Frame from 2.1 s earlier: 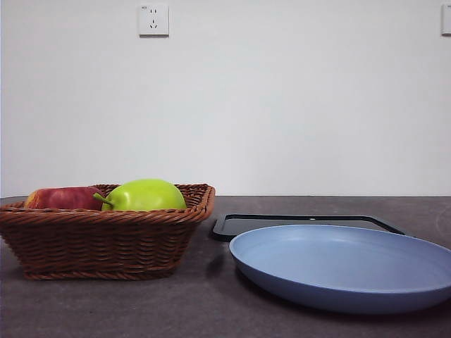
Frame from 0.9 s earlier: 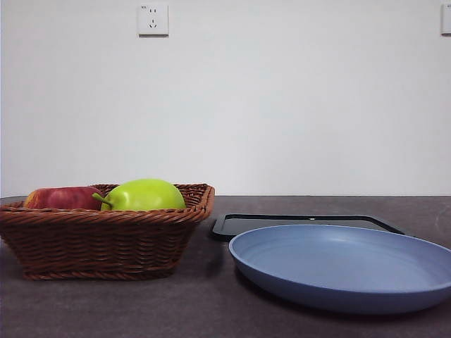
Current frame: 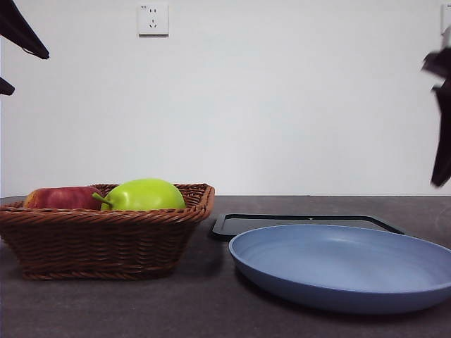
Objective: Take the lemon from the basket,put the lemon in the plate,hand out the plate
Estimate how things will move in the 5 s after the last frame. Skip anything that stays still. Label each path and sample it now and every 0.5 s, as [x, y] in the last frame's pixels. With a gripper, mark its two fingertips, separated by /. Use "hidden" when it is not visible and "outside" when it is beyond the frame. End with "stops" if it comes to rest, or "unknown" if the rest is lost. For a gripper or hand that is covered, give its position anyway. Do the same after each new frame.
blue plate: [347, 268] [347, 268] [358, 233] [385, 143] [399, 126] [371, 146] [335, 174] [337, 176] [336, 181] [317, 194] [296, 216]
yellow lemon: hidden hidden hidden hidden hidden hidden [300, 78] [309, 138] [310, 154] [297, 178] [282, 203]
left gripper: [48, 56]/[13, 92] [48, 56]/[14, 91] [82, 67]/[48, 100] [143, 154]/[100, 171] [143, 213]/[97, 222] [223, 151]/[180, 161] [337, 80]/[281, 93] [344, 138]/[287, 143] [342, 117]/[282, 135] outside outside
right gripper: [435, 185]/[450, 196] [411, 260]/[445, 272] [431, 236]/[443, 245] outside outside outside [421, 167]/[430, 176] [424, 168]/[434, 177] [419, 173]/[428, 181] [382, 189]/[390, 193] [353, 203]/[364, 208]

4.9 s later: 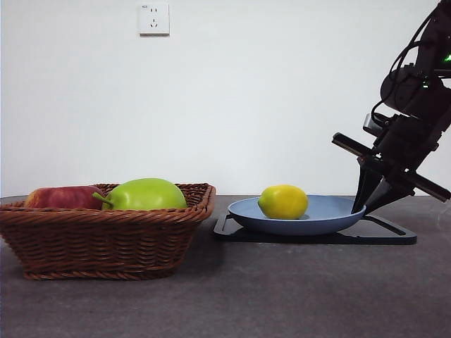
left gripper: outside outside outside [56, 37]/[0, 63] [48, 23]/[0, 52] outside outside outside outside outside outside
right gripper: [353, 213]/[362, 215] [351, 179]/[370, 188] [387, 77]/[407, 71] outside outside outside outside outside outside outside outside

